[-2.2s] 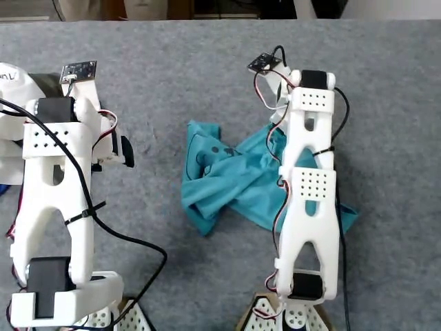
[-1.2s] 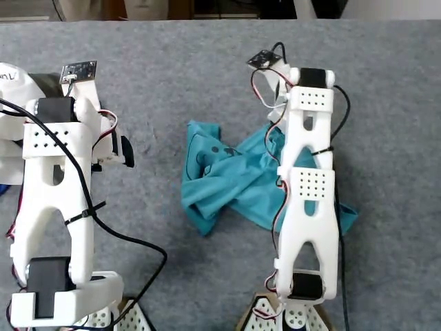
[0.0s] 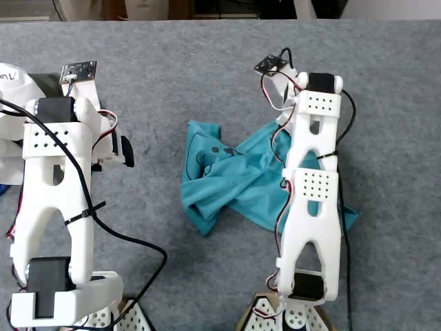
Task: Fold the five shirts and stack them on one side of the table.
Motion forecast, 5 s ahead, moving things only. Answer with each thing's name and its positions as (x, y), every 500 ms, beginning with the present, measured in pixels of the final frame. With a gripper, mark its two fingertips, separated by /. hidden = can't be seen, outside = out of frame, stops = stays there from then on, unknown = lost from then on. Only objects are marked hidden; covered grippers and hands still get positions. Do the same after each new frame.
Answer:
teal printed T-shirt: (261, 174) (267, 165) (273, 156) (300, 141) (312, 142) (303, 157) (300, 158) (300, 157) (299, 155) (297, 152) (296, 148)
left gripper: (130, 165)/(114, 163) (141, 167)/(124, 165) (152, 169)/(134, 167) (211, 195)/(195, 187) (256, 216)/(239, 204) (270, 219)/(252, 208) (270, 208)/(260, 203) (265, 183)/(260, 180) (246, 156)/(241, 153) (205, 133)/(199, 130) (165, 110)/(158, 106)
right gripper: (293, 127)/(297, 124) (305, 95)/(310, 92) (318, 63)/(322, 61) (371, 44)/(377, 43) (400, 61)/(406, 61) (389, 114)/(394, 115) (378, 133)/(383, 134) (378, 134)/(382, 135) (378, 134)/(382, 135) outside outside

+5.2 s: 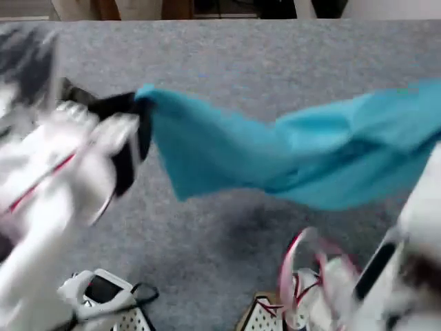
teal printed T-shirt: (295, 147) (283, 161) (272, 175) (263, 186) stops
left gripper: (149, 101)/(141, 97) (160, 110)/(154, 106) (172, 118)/(166, 116) (183, 126)/(177, 124) (194, 126)/(183, 123) (187, 115)/(169, 114) (174, 100)/(156, 106) (181, 103)/(165, 115) (184, 108)/(168, 122) (183, 109)/(170, 121) (185, 116)/(172, 126)
right gripper: outside outside outside (334, 122)/(339, 121) (329, 127)/(335, 126) stops

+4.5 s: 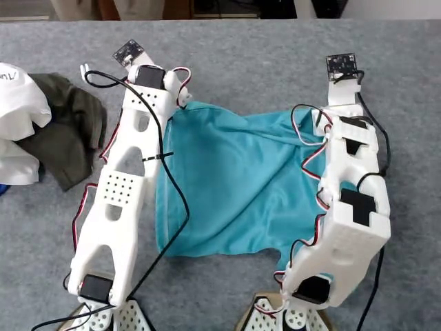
teal printed T-shirt: (261, 184) (261, 185) (261, 185) (261, 185) (260, 181) (265, 152) (280, 117) (266, 158) (246, 217) (247, 223) (253, 155)
left gripper: (183, 109)/(170, 121) (185, 116)/(172, 126) (182, 117)/(174, 122) (177, 114)/(173, 117) (174, 94)/(170, 96) (158, 72)/(153, 72) (96, 75)/(88, 75) (57, 111)/(50, 112) (23, 156)/(19, 158) (17, 153)/(12, 155) (69, 79)/(60, 80)
right gripper: (328, 129)/(333, 128) (328, 129)/(333, 128) (328, 129)/(333, 128) (328, 129)/(333, 128) (332, 113)/(338, 112) (386, 17)/(393, 15) outside outside outside outside outside

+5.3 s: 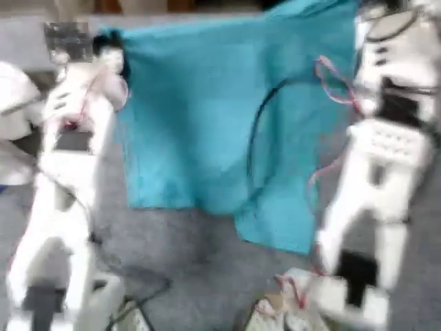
teal printed T-shirt: (236, 119) (232, 109) (233, 98) (248, 74) (240, 119) (262, 124) (243, 114) (240, 110) (241, 132) (242, 139) (241, 141)
left gripper: (115, 34)/(107, 34) (130, 27)/(125, 27) (120, 8)/(114, 8) (73, 2)/(66, 2) (10, 10)/(1, 10) (107, 36)/(99, 35) (137, 42)/(131, 41) (147, 40)/(141, 39) (159, 73)/(153, 73) (156, 89)/(151, 89) (152, 124)/(146, 123)
right gripper: (363, 7)/(369, 6) (349, 9)/(355, 8) outside outside outside outside (334, 1)/(340, 1) (334, 8)/(340, 8) (324, 59)/(329, 58) (332, 77)/(337, 75) (334, 113)/(339, 110)

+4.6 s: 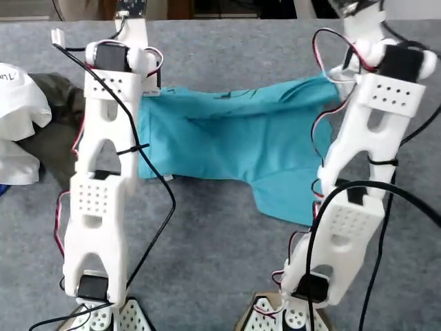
teal printed T-shirt: (242, 139) (241, 142) (241, 145) (242, 150) stops
left gripper: (155, 91)/(150, 90) (151, 132)/(145, 131) (147, 153)/(141, 152) (144, 161)/(138, 159) (153, 171)/(137, 167) (146, 146)/(130, 144) (149, 135)/(143, 134) (145, 131)/(140, 131) (142, 94)/(136, 94) (135, 136)/(130, 135) (132, 183)/(126, 182)
right gripper: (334, 79)/(340, 77) (334, 121)/(339, 118) (331, 167)/(336, 164) (327, 216)/(333, 213) (320, 222)/(335, 215) (338, 202)/(354, 194) (311, 148)/(318, 145) (320, 150)/(326, 148) (338, 138)/(344, 135) (324, 193)/(332, 185) (298, 235)/(310, 218)

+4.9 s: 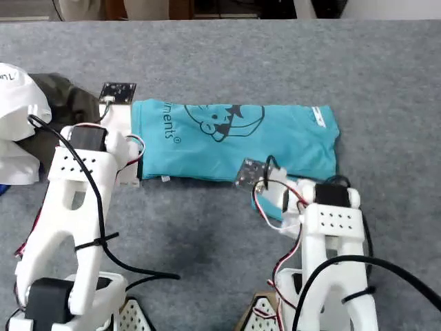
teal printed T-shirt: (240, 151) (240, 151) (240, 151) (239, 150) (236, 144) (233, 139) (233, 139) (233, 139) (233, 139) (232, 139) (227, 140)
left gripper: (132, 183)/(126, 182) (132, 183)/(127, 182) (130, 185)/(125, 184) (125, 188)/(119, 186) (122, 186)/(116, 185) (125, 181)/(118, 179) (134, 173)/(122, 171) (144, 161)/(126, 158) (154, 146)/(129, 143) (151, 146)/(128, 142) (143, 146)/(136, 143)
right gripper: (298, 234)/(311, 218) (297, 237)/(306, 220) (297, 232)/(303, 220) (302, 208)/(305, 203) (304, 164)/(307, 159) (308, 126)/(313, 121) (323, 123)/(332, 116) (346, 125)/(356, 119) (374, 132)/(383, 131) stops

